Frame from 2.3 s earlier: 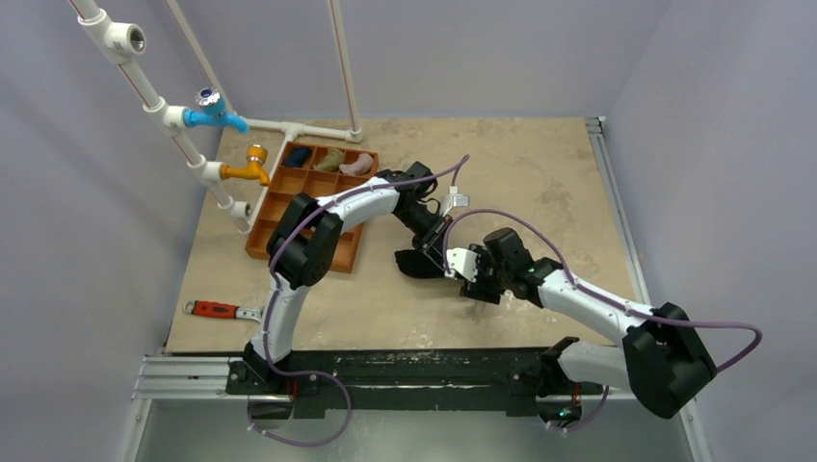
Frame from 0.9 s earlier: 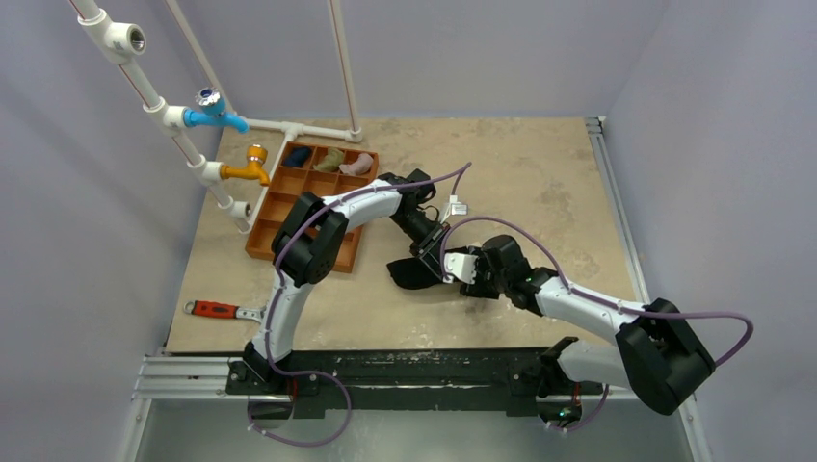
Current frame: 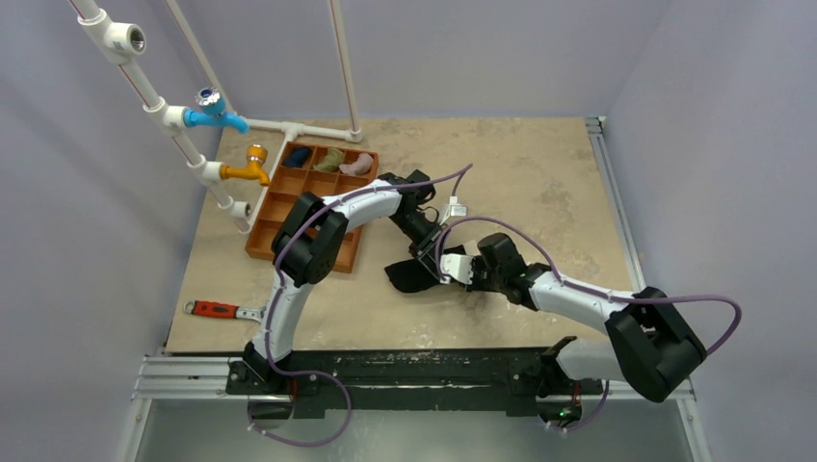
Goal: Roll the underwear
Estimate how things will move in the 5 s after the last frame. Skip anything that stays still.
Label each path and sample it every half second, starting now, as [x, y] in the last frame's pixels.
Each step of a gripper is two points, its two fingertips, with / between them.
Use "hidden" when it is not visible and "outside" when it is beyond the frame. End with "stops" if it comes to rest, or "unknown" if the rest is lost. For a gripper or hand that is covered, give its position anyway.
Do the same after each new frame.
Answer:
black underwear: [428, 272] [431, 278] [432, 288] [432, 292] [430, 289] [429, 288] [431, 287] [433, 287] [432, 286] [427, 281] [425, 279]
robot's left gripper: [443, 279]/[443, 279] [436, 285]/[436, 285] [425, 288]/[428, 290] [416, 289]/[423, 297] [404, 280]/[413, 289] [395, 279]/[404, 292] [401, 280]/[412, 296] [407, 278]/[418, 296] [408, 278]/[416, 299] [404, 282]/[411, 304] [409, 274]/[416, 297]
robot's right gripper: [479, 277]/[480, 271] [479, 292]/[479, 291] [476, 314]/[476, 313] [473, 311]/[473, 310] [473, 307]/[472, 306] [471, 302]/[471, 301] [473, 304]/[473, 304] [472, 303]/[472, 303] [473, 306]/[473, 306] [468, 296]/[468, 291] [466, 291]/[466, 285]

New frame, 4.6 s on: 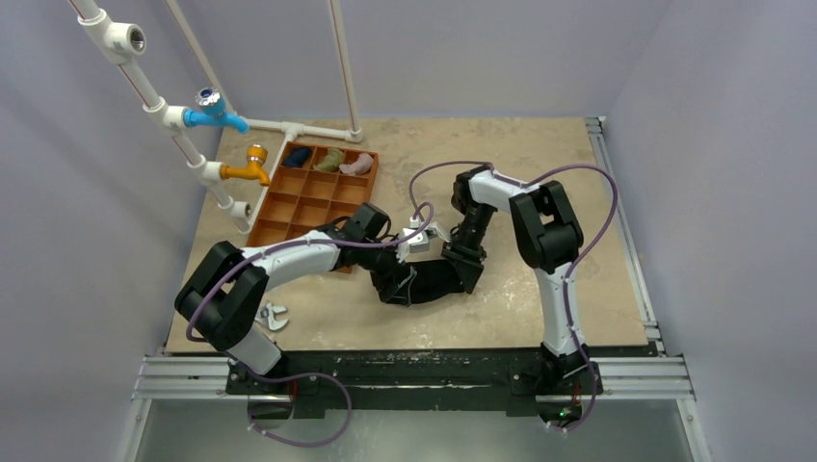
black underwear: [426, 281] [424, 279] [421, 277] [420, 276] [419, 276] [417, 272] [415, 270] [415, 267] stops
robot's left gripper: [404, 282]/[410, 304] [413, 271]/[418, 294] [435, 279]/[438, 306] [446, 281]/[447, 288] [446, 279]/[446, 279] [441, 268]/[441, 268] [438, 269]/[438, 269] [439, 263]/[439, 263] stops
robot's right gripper: [467, 293]/[467, 287] [465, 289]/[465, 285] [464, 284]/[464, 282] [464, 284]/[464, 282] [464, 288]/[464, 283] [463, 285]/[462, 279] [460, 284]/[461, 278] [458, 282]/[459, 278] stops

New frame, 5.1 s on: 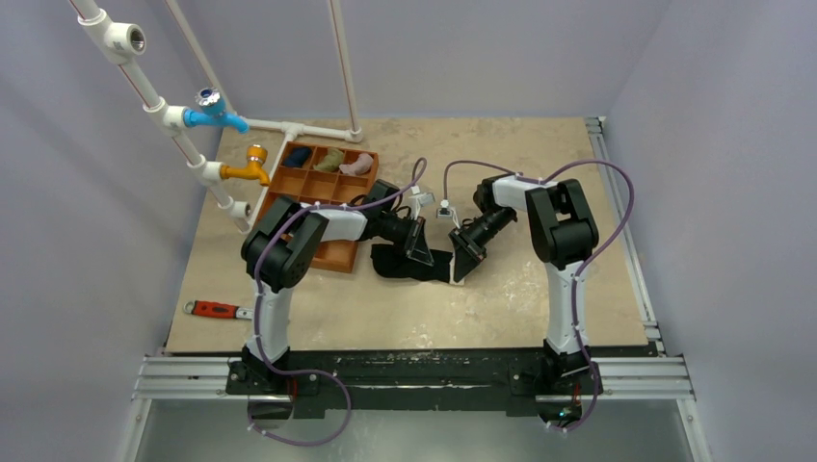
robot's left gripper: [434, 264]/[434, 264] [432, 258]/[436, 261] [434, 260]/[439, 272] [440, 274]/[441, 279] [439, 271]/[439, 271] [442, 263]/[442, 263] [445, 258]/[445, 258] stops

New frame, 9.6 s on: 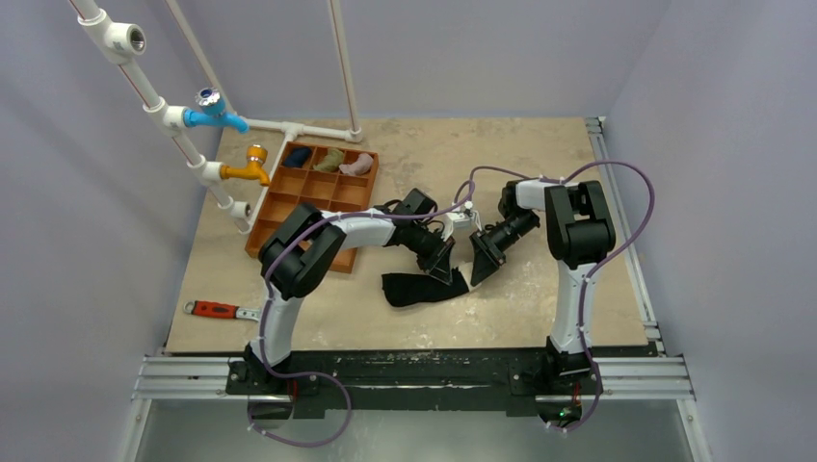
robot's right gripper: [471, 285]/[472, 283] [470, 283]/[471, 281] [471, 273]/[471, 271] [473, 280]/[472, 277] [473, 280]/[473, 279] [473, 280]/[473, 279] [472, 280]/[474, 279] [484, 264]/[487, 262] [476, 261]/[477, 259] [464, 271]/[464, 270] [462, 272]/[464, 272]

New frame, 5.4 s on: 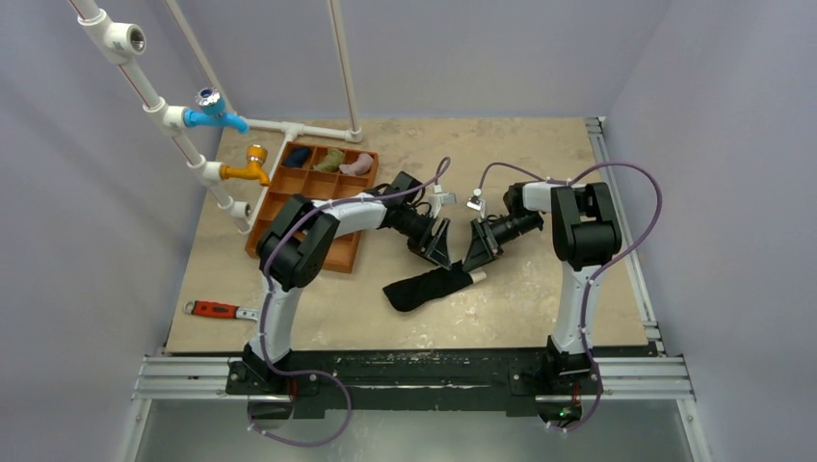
black underwear: [433, 287] [434, 286] [436, 285] [437, 284] [439, 283] [440, 282] [442, 281] [444, 280] stops
robot's left gripper: [441, 263]/[450, 267] [421, 268]/[430, 276] [427, 294]/[430, 297] [424, 299]/[424, 300] [417, 294]/[424, 302] [441, 281]/[446, 288] [437, 297]/[444, 301] [436, 298]/[443, 302] [428, 292]/[435, 298] [424, 289]/[431, 294] [425, 279]/[433, 283]
robot's right gripper: [463, 270]/[465, 271] [465, 269]/[467, 269] [466, 269]/[468, 269] [470, 267]/[473, 266] [471, 268]/[473, 267] [471, 268]/[473, 267] [471, 269]/[474, 267] [476, 271]/[479, 269] [478, 279]/[483, 275] [478, 269]/[483, 264] [481, 263]/[484, 258]

